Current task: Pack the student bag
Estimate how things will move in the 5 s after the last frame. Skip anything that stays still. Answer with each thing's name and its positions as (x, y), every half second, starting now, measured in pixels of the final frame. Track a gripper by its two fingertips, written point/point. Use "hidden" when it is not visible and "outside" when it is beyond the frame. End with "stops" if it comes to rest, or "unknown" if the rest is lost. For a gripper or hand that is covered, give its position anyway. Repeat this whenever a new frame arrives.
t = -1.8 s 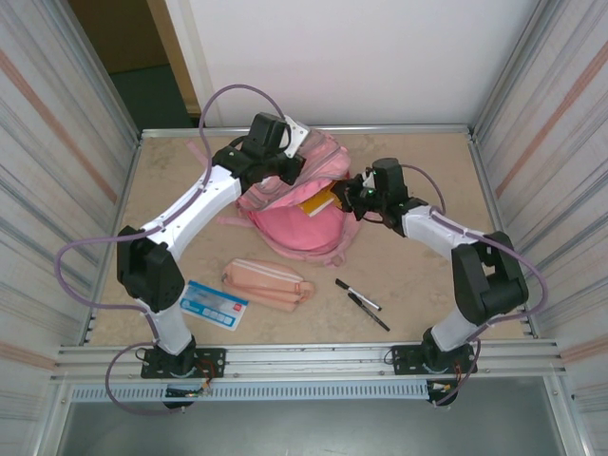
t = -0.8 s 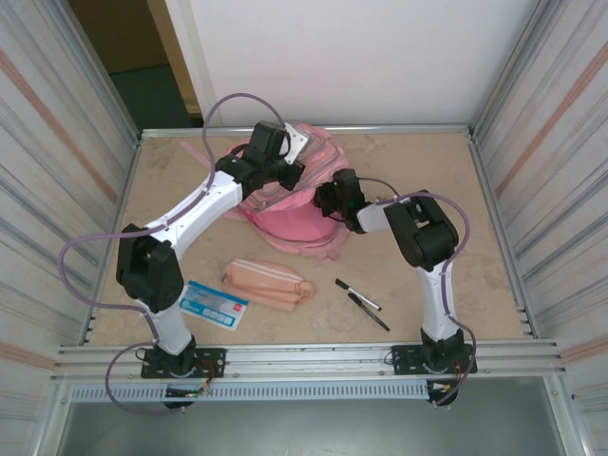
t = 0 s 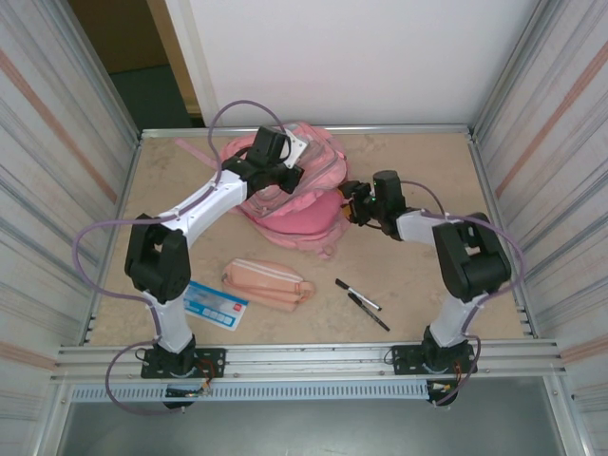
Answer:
pink backpack: (288, 187) (289, 186) (289, 185) (287, 183) (287, 181) (291, 182) (296, 182) (300, 184) (304, 186) (298, 183) (294, 180)
robot's left gripper: (296, 166)/(296, 166) (281, 188)/(295, 190) (220, 192)/(235, 185) (232, 192)/(234, 190) (245, 203)/(245, 202) (261, 213)/(261, 213) (267, 212)/(267, 211) (273, 208)/(273, 208) (276, 214)/(277, 214) (257, 214)/(257, 214) (238, 188)/(244, 181)
robot's right gripper: (337, 191)/(340, 205) (352, 200)/(364, 210) (294, 226)/(312, 223) (299, 239)/(317, 236) (333, 211)/(346, 211) (314, 213)/(331, 205) (267, 246)/(283, 236) (274, 228)/(281, 224) (290, 233)/(290, 232) (318, 241)/(318, 241) (304, 242)/(304, 242)

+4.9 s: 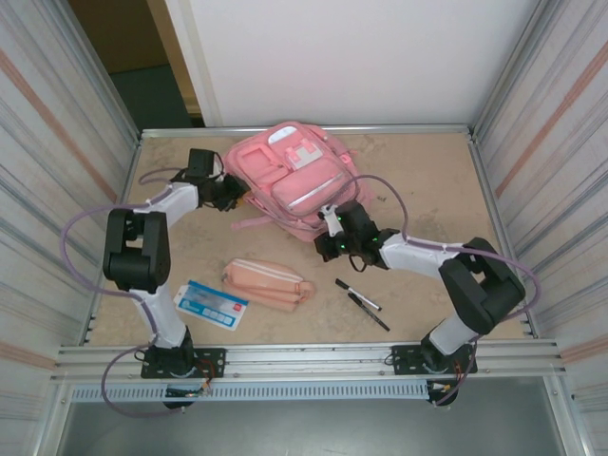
robot's left gripper: (245, 192)/(248, 188) (249, 222)/(260, 212) (265, 224)/(265, 224) (244, 201)/(249, 197) (236, 224)/(248, 213) (247, 225)/(247, 225) (239, 203)/(242, 201) (242, 220)/(255, 213) (258, 223)/(259, 223) (258, 218)/(258, 218) (256, 213)/(267, 208)
robot's right gripper: (314, 243)/(314, 243) (280, 242)/(281, 242) (285, 248)/(286, 248) (306, 243)/(307, 243) (266, 246)/(266, 246) (267, 252)/(268, 251) (310, 240)/(310, 240) (283, 249)/(283, 249) (285, 251)/(285, 251) (326, 248)/(327, 247) (337, 237)/(346, 234)

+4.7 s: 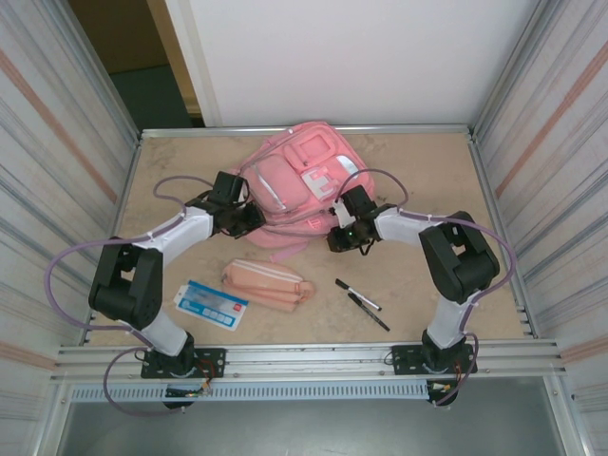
pink backpack: (300, 186) (300, 186) (300, 186) (300, 186) (308, 190) (311, 191) (316, 198) (324, 204) (331, 209) stops
robot's left gripper: (260, 218)/(263, 217) (255, 197)/(269, 192) (253, 204)/(268, 198) (263, 187)/(263, 187) (273, 184)/(273, 184) (278, 184)/(278, 184) (279, 179)/(279, 179) (285, 176)/(285, 176) (287, 177)/(287, 177) (274, 196)/(281, 191) (292, 228)/(301, 227)
robot's right gripper: (329, 245)/(334, 244) (346, 215)/(361, 211) (353, 205)/(385, 202) (326, 212)/(348, 207) (331, 220)/(341, 216) (339, 220)/(341, 220) (329, 232)/(330, 232) (295, 240)/(299, 240) (286, 235)/(291, 236) (300, 237)/(311, 235) (308, 237)/(321, 230)

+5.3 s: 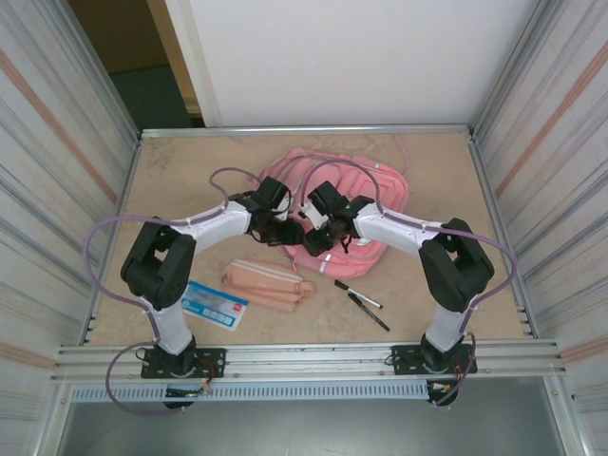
pink backpack: (333, 209) (333, 209) (350, 199) (367, 190) (385, 180) (383, 180) (376, 182) (357, 194) (351, 199) (346, 209) (344, 213)
robot's left gripper: (291, 237)/(303, 237) (297, 238)/(298, 238) (286, 222)/(286, 222) (299, 219)/(308, 219) (318, 202)/(328, 202) (298, 217)/(309, 218) (296, 220)/(306, 222) (315, 218)/(326, 220) (315, 217)/(322, 218) (300, 218)/(300, 218) (286, 215)/(286, 215)
robot's right gripper: (308, 247)/(320, 238) (312, 248)/(323, 239) (343, 228)/(356, 223) (367, 205)/(382, 205) (356, 180)/(371, 177) (333, 183)/(346, 173) (331, 180)/(333, 178) (312, 185)/(314, 184) (310, 188)/(311, 187) (312, 199)/(313, 198) (310, 209)/(310, 207)

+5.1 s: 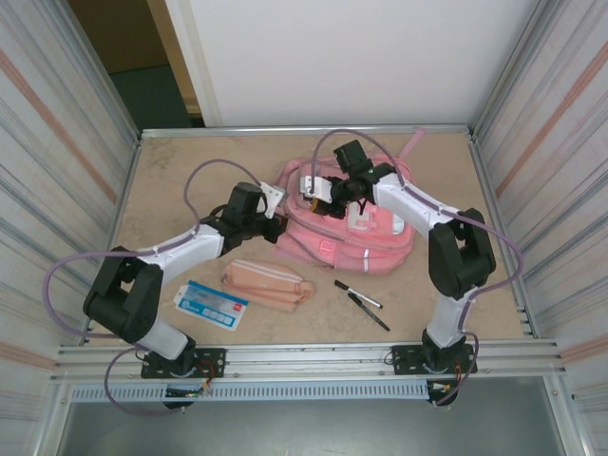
pink backpack: (344, 214) (338, 199) (335, 190) stops
robot's left gripper: (286, 216)/(286, 216) (293, 216)/(293, 216) (308, 220)/(308, 220) (315, 230)/(315, 230) (314, 230)/(314, 230) (296, 216)/(304, 220) (330, 234)/(341, 235) (326, 234)/(337, 232) (319, 233)/(319, 233) (323, 231)/(332, 232) (329, 236)/(339, 236)
robot's right gripper: (310, 207)/(310, 205) (303, 202)/(303, 193) (342, 178)/(369, 181) (324, 222)/(332, 234) (328, 229)/(328, 230) (341, 227)/(342, 228) (334, 225)/(335, 226) (329, 225)/(330, 226) stops

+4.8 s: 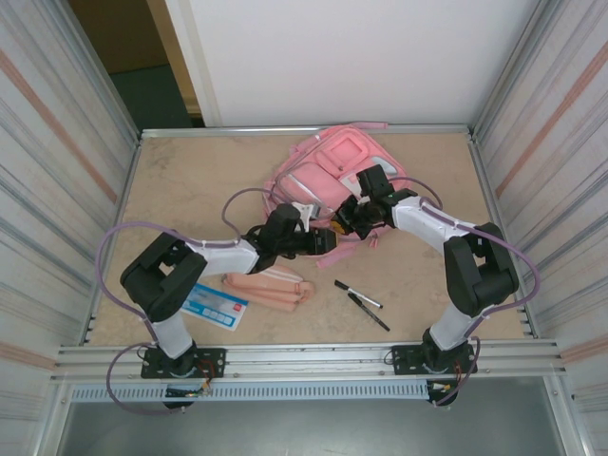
pink backpack: (338, 189) (335, 190) (333, 191) (332, 192) (328, 193) (325, 193) (324, 193) (324, 191) (322, 191) (320, 191) (317, 192)
robot's left gripper: (331, 235)/(340, 235) (328, 235)/(336, 234) (327, 234)/(331, 234) (323, 234)/(331, 234) (306, 237)/(317, 237) (307, 235)/(314, 235) (313, 240)/(315, 240) (304, 239)/(314, 240) (305, 241)/(315, 240) (304, 237)/(316, 236) (298, 236)/(301, 235)
robot's right gripper: (330, 225)/(331, 225) (326, 227)/(327, 227) (324, 225)/(324, 226) (322, 224)/(323, 224) (318, 224)/(319, 224) (317, 224)/(317, 225) (318, 227)/(318, 228) (318, 227)/(319, 228) (315, 229)/(315, 230) (309, 229)/(310, 230) (303, 230)/(304, 230)

